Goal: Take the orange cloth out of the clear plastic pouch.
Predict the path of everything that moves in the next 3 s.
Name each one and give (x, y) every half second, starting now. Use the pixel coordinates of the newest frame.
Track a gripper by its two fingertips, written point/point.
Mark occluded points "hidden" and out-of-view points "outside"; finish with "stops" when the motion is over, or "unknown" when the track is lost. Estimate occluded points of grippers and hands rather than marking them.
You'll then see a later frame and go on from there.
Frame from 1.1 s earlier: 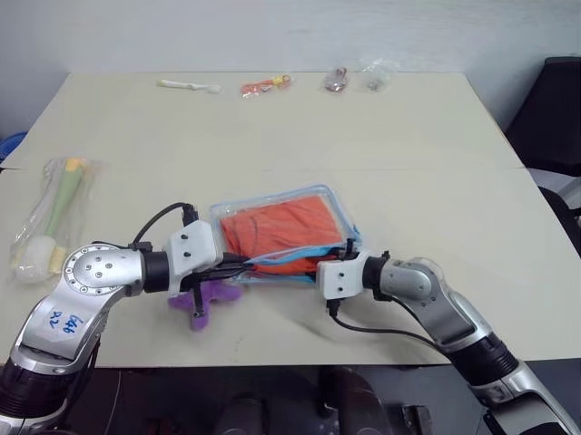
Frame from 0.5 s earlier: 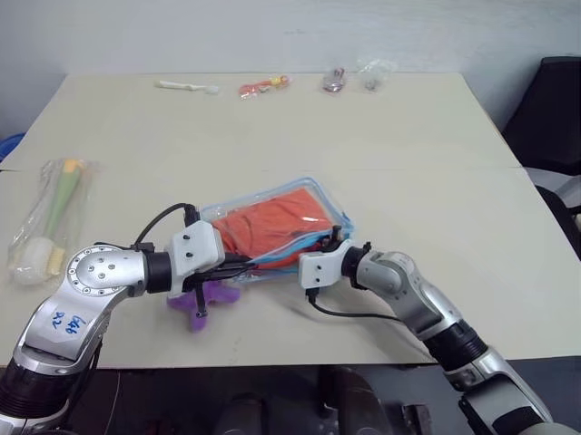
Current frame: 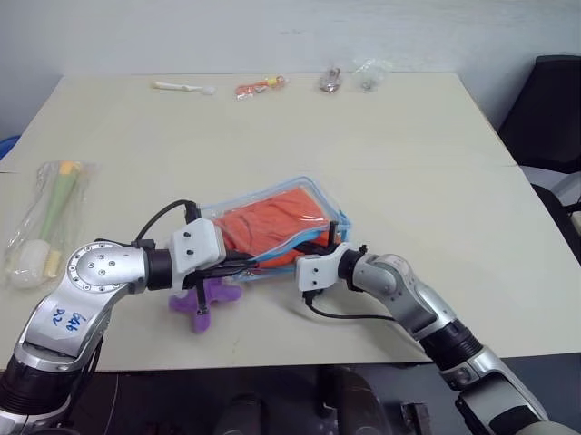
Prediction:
orange cloth: (271, 229) (284, 235) (296, 260) (302, 263) (354, 210) (410, 222) (448, 236)
clear plastic pouch with blue trim: (275, 229) (285, 229) (297, 219) (289, 211) (277, 205) stops
purple plush toy: (203, 299) (211, 296) (213, 288) (215, 285) stops
left gripper: (255, 257)/(259, 264) (253, 255)/(255, 259) (253, 231)/(255, 235) (247, 227)/(250, 234) (238, 225)/(250, 251) (240, 206)/(250, 250) (241, 218)/(250, 261)
right gripper: (294, 246)/(292, 253) (304, 259)/(302, 270) (311, 268)/(316, 286) (335, 258)/(339, 279) (407, 192)/(402, 212) (443, 213)/(441, 223) (473, 245)/(467, 262)

